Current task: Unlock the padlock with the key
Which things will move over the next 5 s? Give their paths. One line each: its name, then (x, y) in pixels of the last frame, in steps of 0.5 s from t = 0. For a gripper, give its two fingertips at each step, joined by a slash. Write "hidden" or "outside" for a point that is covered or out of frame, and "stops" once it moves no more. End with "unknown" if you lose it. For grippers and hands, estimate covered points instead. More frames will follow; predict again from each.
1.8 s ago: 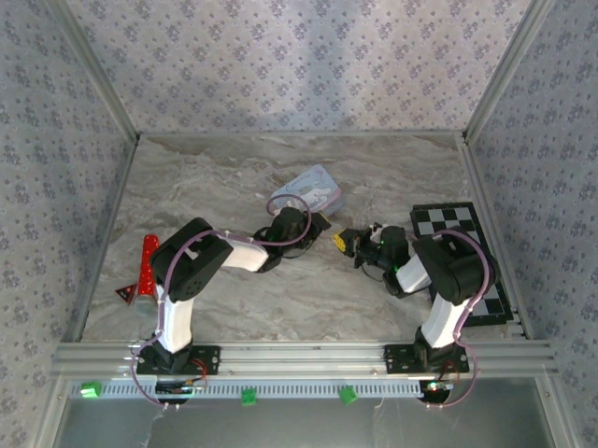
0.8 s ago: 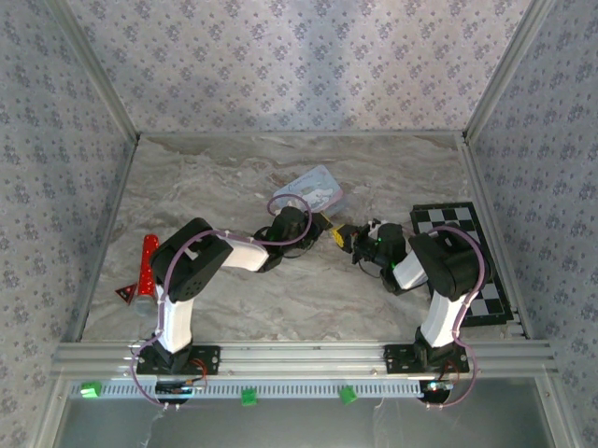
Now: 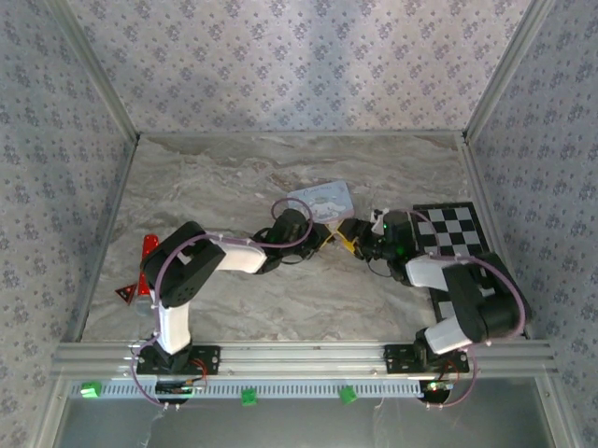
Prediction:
light blue cartoon tin box: (321, 205) (302, 211) (306, 214) (303, 213) (303, 213) (306, 213) stops
small black padlock: (328, 231) (302, 235) stops
small silver key: (334, 237) (306, 244) (301, 247) (300, 247) (301, 247) (303, 247) (306, 246) (305, 248) (304, 249) hidden hidden
robot's left gripper: (328, 236)/(329, 234) (300, 236)/(302, 233) (297, 241)/(298, 239) (298, 242)/(299, 240) (300, 242)/(301, 239) stops
robot's right gripper: (336, 228)/(342, 239) (320, 254)/(334, 246) (302, 258)/(313, 245) (306, 253)/(315, 242) (306, 250)/(313, 241) (307, 250)/(309, 247) (306, 245)/(308, 245) (308, 257)/(313, 252) (305, 254)/(310, 247) (305, 252)/(309, 246) (309, 258)/(313, 252)

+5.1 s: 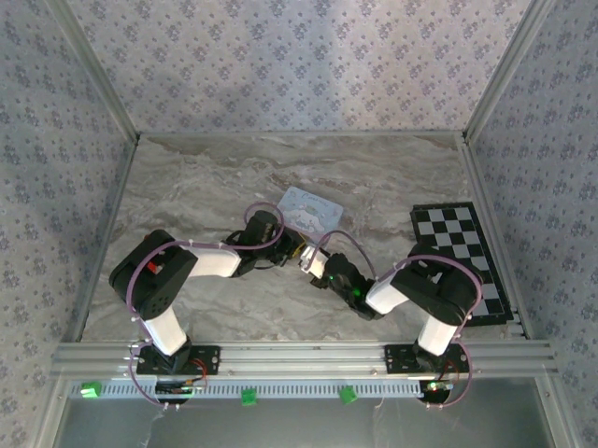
small black padlock: (299, 239) (299, 239) (299, 239) (300, 239) (302, 239) (302, 239) (302, 239) (307, 237) (313, 234) (318, 232) (321, 233)
small silver key: hidden hidden hidden hidden (307, 248) (307, 248) (308, 248) (314, 246) (321, 243) (326, 241) (328, 242)
robot's left gripper: (302, 244)/(304, 242) (302, 244)/(304, 242) (303, 244)/(304, 242) (302, 242)/(304, 240) (303, 241)/(304, 239) (302, 240)/(303, 237) (302, 241)/(304, 238) (300, 246)/(307, 236) (272, 237)/(287, 223) (263, 207)/(283, 199) (281, 217)/(299, 209)
robot's right gripper: (309, 258)/(313, 252) (309, 254)/(312, 250) (308, 253)/(310, 250) (310, 250)/(310, 250) (309, 252)/(309, 251) (308, 250)/(308, 250) (308, 253)/(309, 253) (310, 258)/(310, 258) (311, 258)/(311, 258) (330, 239)/(330, 239) (326, 251)/(329, 252)

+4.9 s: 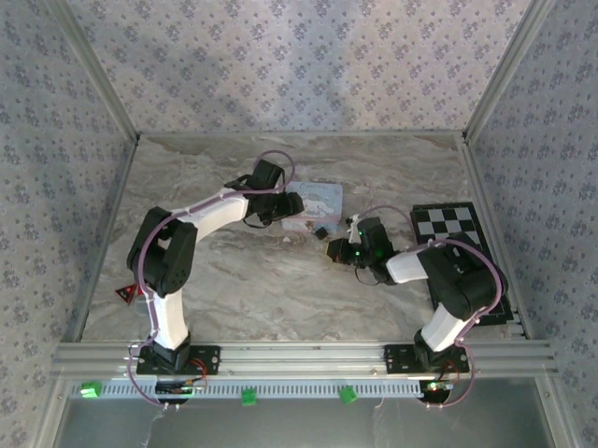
light blue cartoon tin box: (312, 207) (320, 206) (320, 206) (323, 205) stops
small black padlock: (320, 232) (325, 235) (326, 236) (330, 233) (331, 231) (332, 230) (335, 230) (337, 225) (338, 224) (337, 234) (329, 253)
small silver key: (327, 242) (331, 245) (331, 247) (335, 246) (337, 246) (335, 245) hidden hidden hidden hidden (335, 268)
robot's left gripper: (280, 217)/(299, 209) (290, 221)/(308, 213) (291, 221)/(309, 212) (294, 221)/(312, 213) (295, 221)/(312, 212) (297, 222)/(314, 212) (301, 224)/(317, 214) (304, 225)/(319, 215) (303, 225)/(320, 214) (280, 223)/(301, 215) (237, 237)/(260, 233)
robot's right gripper: (327, 248)/(327, 248) (332, 235)/(343, 234) (330, 241)/(341, 240) (328, 240)/(339, 239) (328, 237)/(335, 237) (328, 237)/(331, 237) (332, 233)/(334, 234) (334, 226)/(336, 228) (341, 225)/(342, 226) (348, 228)/(350, 229) (321, 261)/(323, 260)

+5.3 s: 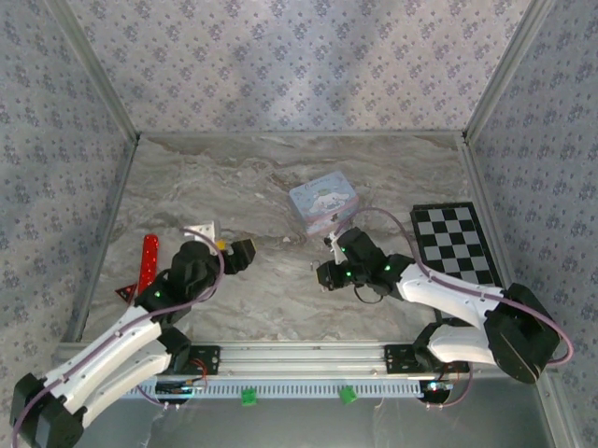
small black padlock: (318, 273) (321, 280) (320, 290) (323, 297) stops
small silver key: (323, 288) (328, 295) (326, 306) (329, 311) stops
robot's left gripper: (225, 243)/(250, 240) (216, 258)/(242, 255) (217, 263)/(243, 260) (216, 264)/(242, 260) (199, 258)/(228, 251) (180, 207)/(216, 201) (161, 208)/(196, 203) (166, 225)/(198, 222) (166, 220)/(199, 216) stops
robot's right gripper: (318, 275)/(321, 274) (323, 283)/(326, 283) (322, 296)/(325, 296) (323, 300)/(331, 300) (335, 285)/(347, 284) (382, 212)/(405, 215) (422, 204)/(447, 212) (419, 206)/(445, 213) (400, 212)/(427, 214) stops

